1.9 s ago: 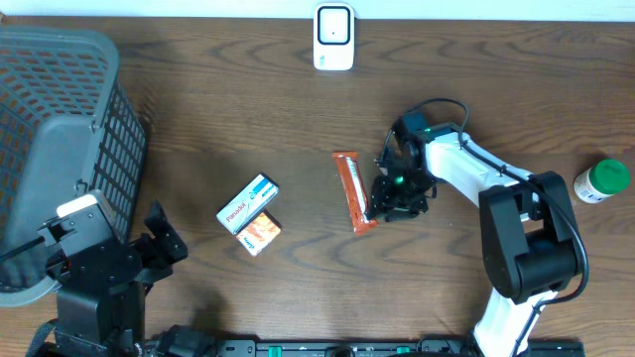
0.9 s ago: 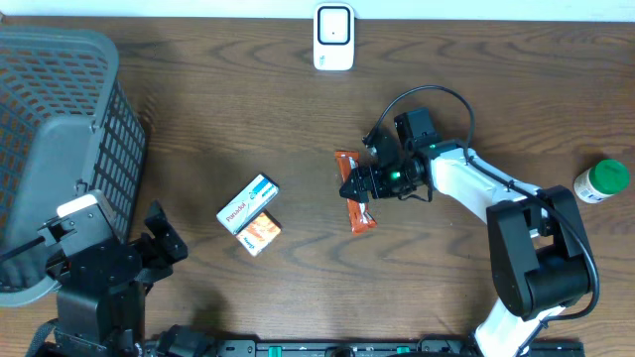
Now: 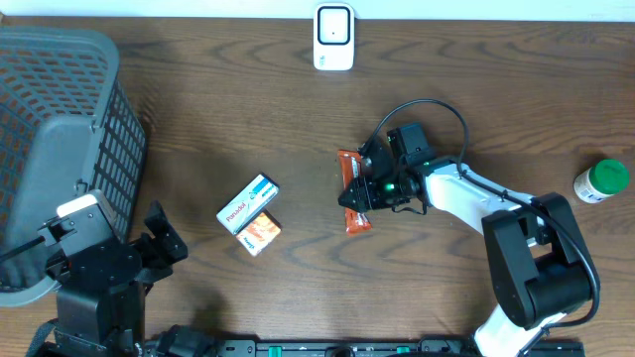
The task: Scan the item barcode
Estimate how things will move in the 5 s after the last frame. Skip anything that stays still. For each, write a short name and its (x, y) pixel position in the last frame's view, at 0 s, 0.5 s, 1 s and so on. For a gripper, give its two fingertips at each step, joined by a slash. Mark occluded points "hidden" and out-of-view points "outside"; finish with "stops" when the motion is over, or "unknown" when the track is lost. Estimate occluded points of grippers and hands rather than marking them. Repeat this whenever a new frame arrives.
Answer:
red snack bar: (354, 191) (338, 187) (334, 186) (334, 186) (334, 186) (342, 188) (349, 189) (350, 189) (350, 190) (349, 194) (345, 197)
robot's right gripper: (341, 204)/(360, 202) (338, 204)/(345, 205) (345, 213)/(345, 213) (350, 205)/(350, 205) (326, 193)/(326, 193) (324, 209)/(324, 209) (332, 223)/(357, 219) (336, 194)/(376, 179) (380, 178)/(380, 178) (373, 193)/(373, 193) (369, 201)/(374, 201)

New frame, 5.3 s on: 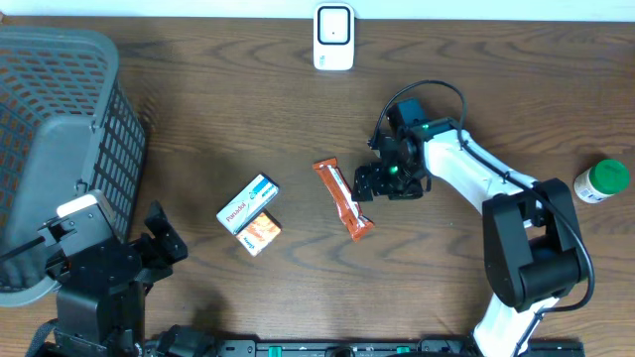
red snack bar: (343, 199) (343, 199) (343, 199) (343, 199) (343, 199) (343, 201) (348, 206) (350, 207) (352, 209) (356, 213) (351, 198)
robot's right gripper: (353, 197)/(387, 196) (332, 205)/(366, 195) (339, 211)/(371, 200) (339, 212)/(366, 202) (342, 208)/(348, 206) (343, 208)/(344, 208) (349, 210)/(354, 208) (346, 226)/(368, 215) (354, 222)/(355, 222) (364, 223)/(364, 223) (362, 214)/(362, 214)

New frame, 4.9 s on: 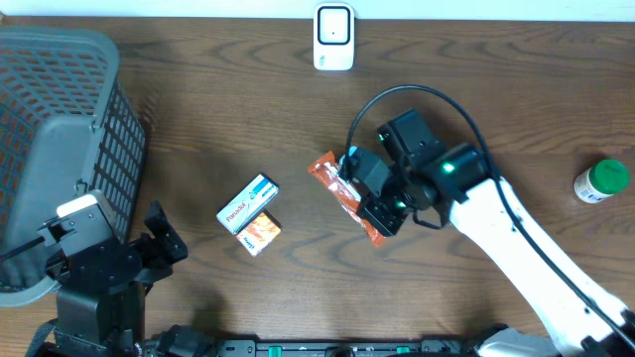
red snack bar: (350, 198) (354, 196) (371, 127) hidden hidden (374, 29) (371, 39) (366, 43) (360, 28) (468, 58) (579, 132)
robot's right gripper: (360, 213)/(360, 213) (365, 211)/(365, 211) (381, 140)/(381, 140) (359, 68)/(359, 68) (376, 4)/(376, 4) (383, 39)/(383, 39) (384, 43)/(384, 43) (375, 46)/(375, 46) (373, 29)/(373, 29) (483, 54)/(483, 54) (599, 129)/(599, 129)

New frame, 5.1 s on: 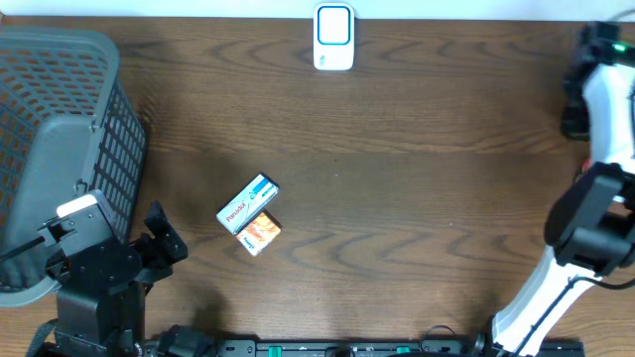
red snack bar: (601, 149) (583, 159) (571, 167) stops
small orange tissue pack: (258, 233) (258, 233) (258, 233) (258, 233) (258, 233) (258, 233) (258, 233) (260, 233) (273, 222) (299, 199) (321, 178)
robot's right gripper: (608, 139)/(608, 139) (558, 138)/(610, 156) (420, 117)/(462, 125) (262, 205)/(298, 177) (240, 238)/(276, 206) (236, 240)/(274, 211) (241, 247)/(277, 218) (246, 245)/(275, 223) (260, 237)/(284, 223) (285, 204)/(311, 195) (304, 188)/(332, 183)

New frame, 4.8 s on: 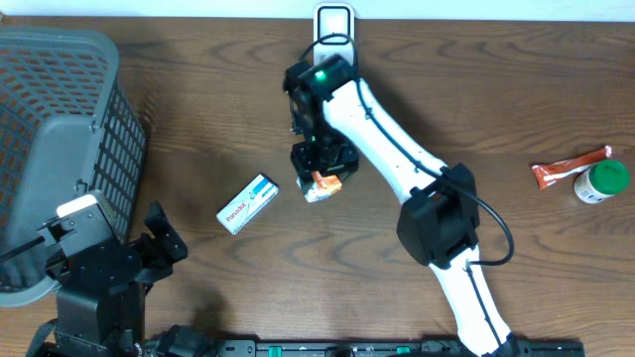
small orange tissue pack: (319, 182) (324, 171) (317, 140) (326, 94) (334, 49) (339, 22) hidden (570, 121) (567, 134) stops
robot's right gripper: (306, 191)/(333, 184) (309, 178)/(338, 176) (304, 142)/(328, 140) (331, 56)/(355, 54) (322, 16)/(347, 10) (327, 25)/(350, 21) (408, 27)/(432, 22) (549, 104)/(578, 109) (541, 70)/(585, 92) (324, 110)/(369, 95) (276, 197)/(301, 158)

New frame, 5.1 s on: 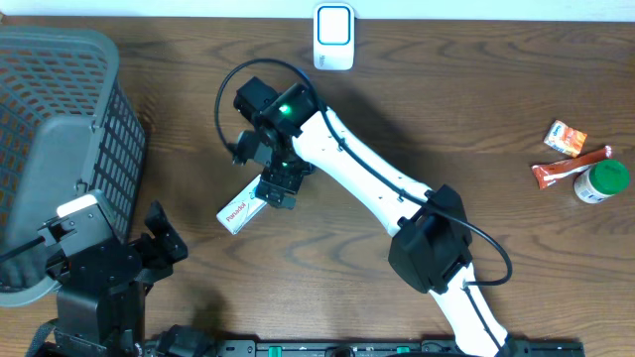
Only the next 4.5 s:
white and blue Panadol box: (248, 203) (248, 203) (248, 203) (248, 203) (255, 203) (291, 195) (323, 180) stops
robot's right gripper: (276, 204)/(294, 162) (280, 209)/(279, 166) (255, 216)/(245, 173) (256, 218)/(247, 183) (268, 212)/(265, 188) (309, 203)/(311, 187) (339, 196)/(359, 163) (306, 204)/(323, 171) (305, 202)/(319, 167) (314, 200)/(327, 166)

